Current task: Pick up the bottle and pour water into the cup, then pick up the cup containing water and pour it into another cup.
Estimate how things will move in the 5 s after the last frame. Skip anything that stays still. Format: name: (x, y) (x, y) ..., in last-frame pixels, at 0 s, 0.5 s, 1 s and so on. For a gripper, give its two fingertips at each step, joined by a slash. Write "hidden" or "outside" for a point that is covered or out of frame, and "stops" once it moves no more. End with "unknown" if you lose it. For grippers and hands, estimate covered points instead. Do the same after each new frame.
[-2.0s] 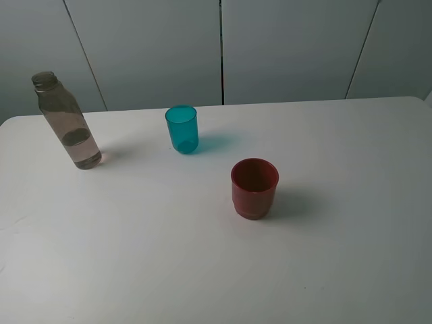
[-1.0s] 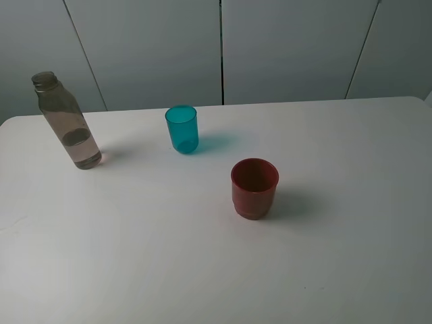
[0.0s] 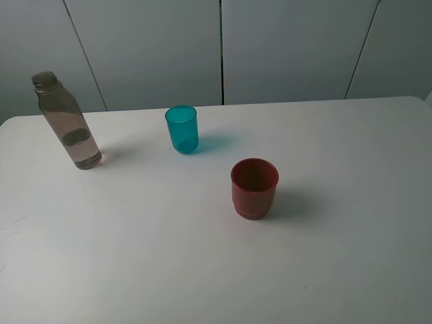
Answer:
black robot gripper: outside outside outside outside (0, 99)/(42, 101) (7, 107)/(53, 111) (20, 116)/(63, 120) (34, 117)/(76, 119) (38, 103)/(79, 106) (48, 116)/(88, 119) (53, 114)/(89, 117)

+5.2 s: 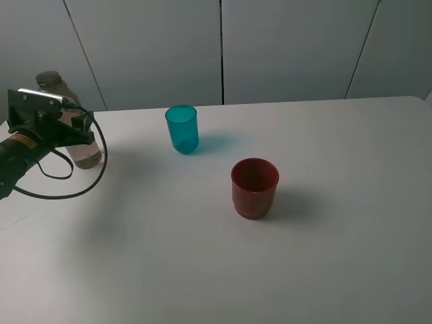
smoky transparent bottle: (69, 121) (70, 120) (65, 108) (66, 90) (87, 85) (105, 87) (118, 96) (118, 101) (118, 99) (120, 96) (125, 91)
black robot gripper: (54, 113)/(90, 117) (57, 113)/(90, 117) (53, 100)/(87, 106) (56, 81)/(91, 90) (78, 76)/(110, 91) (101, 75)/(127, 96) (118, 82)/(136, 107) (118, 85)/(131, 113) (118, 83)/(129, 111) (121, 80)/(131, 108) (126, 75)/(135, 104)

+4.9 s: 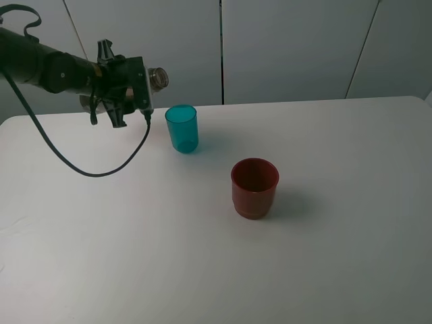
smoky transparent bottle: (122, 92) (135, 91) (134, 94) (134, 92) (134, 88) (135, 85) (136, 82) (136, 79) (134, 73) (134, 70) (134, 67)
black robot gripper: (123, 76)/(133, 104) (135, 74)/(143, 103) (134, 78)/(138, 107) (135, 77)/(136, 107) (137, 74)/(135, 104) (139, 72)/(135, 100) (142, 69)/(134, 97) (144, 66)/(134, 93) (144, 61)/(131, 88) (144, 58)/(130, 85) (146, 56)/(129, 82)

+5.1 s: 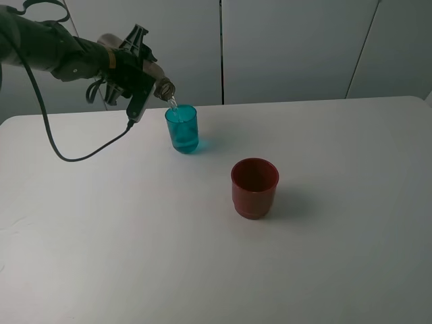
smoky transparent bottle: (134, 67) (134, 63) (134, 61) (137, 58) (141, 54) (144, 50) (146, 48) (141, 46) (124, 39) (106, 9) (61, 15)
black robot gripper: (146, 56)/(129, 82) (149, 54)/(127, 78) (152, 53)/(127, 75) (156, 51)/(129, 71) (161, 48)/(132, 65) (164, 46)/(134, 61) (166, 43)/(135, 57) (159, 37)/(135, 58) (129, 23)/(139, 53) (99, 1)/(134, 10) (45, 0)/(88, 1)

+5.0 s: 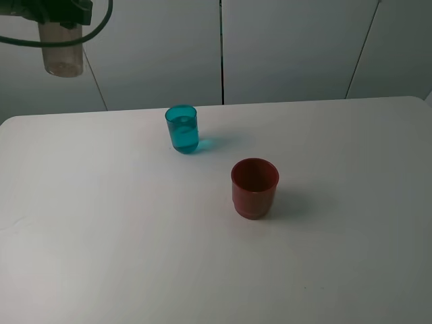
smoky transparent bottle: (61, 15) (41, 33) (21, 52) (1, 70) (0, 100) (4, 113) (25, 111) (48, 108) (53, 113) (55, 116) (58, 120)
black robot gripper: (45, 0)/(88, 1) outside outside outside outside outside (12, 101)/(48, 100) (32, 103)/(70, 101) (38, 107)/(74, 105) (36, 107)/(75, 104) (33, 104)/(77, 101)

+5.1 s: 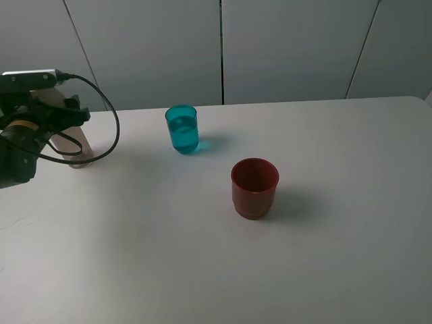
black robot gripper: (32, 104)/(77, 101) (15, 76)/(63, 77) (9, 48)/(62, 54) (53, 46)/(105, 59) (108, 92)/(149, 103) (129, 109)/(166, 121) (151, 125)/(183, 138) (160, 128)/(192, 140) (167, 125)/(199, 137) (173, 122)/(205, 134) (175, 121)/(207, 132)

